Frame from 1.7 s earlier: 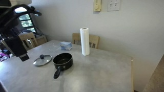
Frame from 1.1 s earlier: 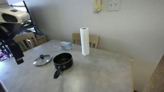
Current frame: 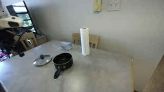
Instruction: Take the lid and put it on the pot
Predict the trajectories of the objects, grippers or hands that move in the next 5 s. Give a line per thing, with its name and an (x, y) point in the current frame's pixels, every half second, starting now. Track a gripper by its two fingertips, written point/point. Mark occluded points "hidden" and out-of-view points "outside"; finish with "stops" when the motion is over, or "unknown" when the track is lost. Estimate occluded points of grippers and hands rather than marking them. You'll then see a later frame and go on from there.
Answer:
gripper: (22, 56)/(10, 51) (23, 54)/(9, 52) (24, 56)/(10, 56) (32, 54)/(18, 55) (36, 53)/(24, 56) (42, 56)/(33, 61) (44, 55)/(34, 60) (42, 57)/(33, 60) (43, 56)/(34, 58) (45, 56)/(36, 59) (42, 58)/(38, 59)

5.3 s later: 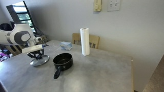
glass lid with black knob: (40, 60) (40, 56) (43, 53) (54, 51) (59, 53) (59, 56) (58, 59) (59, 58) (59, 58) (59, 59) (58, 60)
black saucepan with handle: (63, 63) (63, 63) (63, 63) (63, 63) (63, 63) (63, 63) (62, 63) (61, 65) (60, 66) (61, 65) (63, 64)
gripper: (42, 58)/(38, 59) (40, 57)/(36, 58) (45, 49)/(40, 51) (57, 49)/(53, 50) (62, 51)/(58, 52) (61, 54)/(56, 55) (61, 56)/(56, 58) (62, 56)/(58, 58) (62, 56)/(58, 58) (62, 57)/(57, 58) (61, 58)/(56, 59)

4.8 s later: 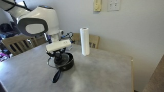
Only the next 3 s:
glass lid with black knob: (58, 60) (58, 60) (59, 59) (61, 57) (63, 57) (66, 57) (67, 58)
gripper: (61, 57)/(56, 59) (60, 57)/(56, 59) (61, 54)/(57, 56) (63, 52)/(59, 54) (66, 54)/(62, 56) (68, 54)/(64, 56) (69, 56)/(65, 58)

